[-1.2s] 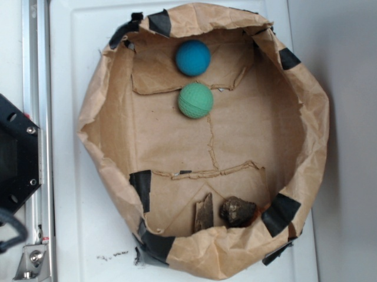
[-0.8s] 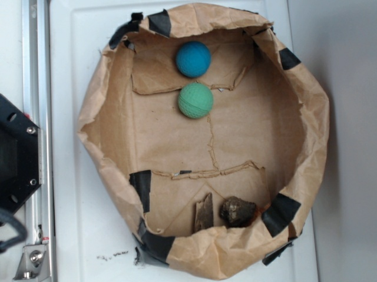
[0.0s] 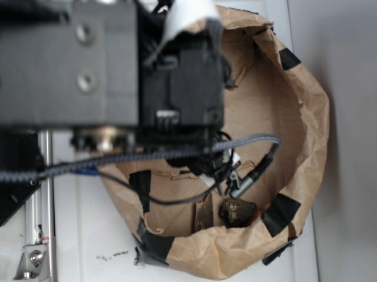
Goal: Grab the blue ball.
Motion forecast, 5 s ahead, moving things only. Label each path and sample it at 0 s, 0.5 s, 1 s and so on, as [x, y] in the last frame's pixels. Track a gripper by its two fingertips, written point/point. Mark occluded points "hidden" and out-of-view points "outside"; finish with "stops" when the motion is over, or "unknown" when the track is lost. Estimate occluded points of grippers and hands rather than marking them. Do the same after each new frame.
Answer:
black robot gripper: [164, 50]/[223, 172] [144, 61]/[205, 153] [159, 47]/[219, 131] [168, 39]/[227, 121] [196, 35]/[251, 111] [223, 31]/[272, 99] [213, 31]/[260, 92] [203, 32]/[248, 84] [195, 35]/[238, 80] [189, 43]/[228, 82] [183, 50]/[219, 83]

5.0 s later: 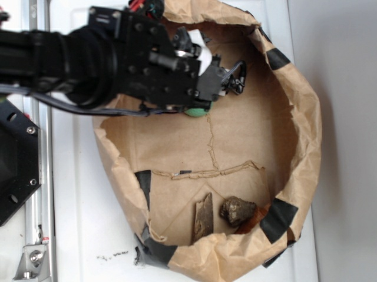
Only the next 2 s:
green ball: [197, 99] [198, 97] [199, 96] [194, 106] [177, 106]
black robot gripper: [183, 50]/[219, 83] [194, 50]/[222, 77] [197, 47]/[224, 74] [199, 47]/[227, 77] [197, 60]/[227, 103]

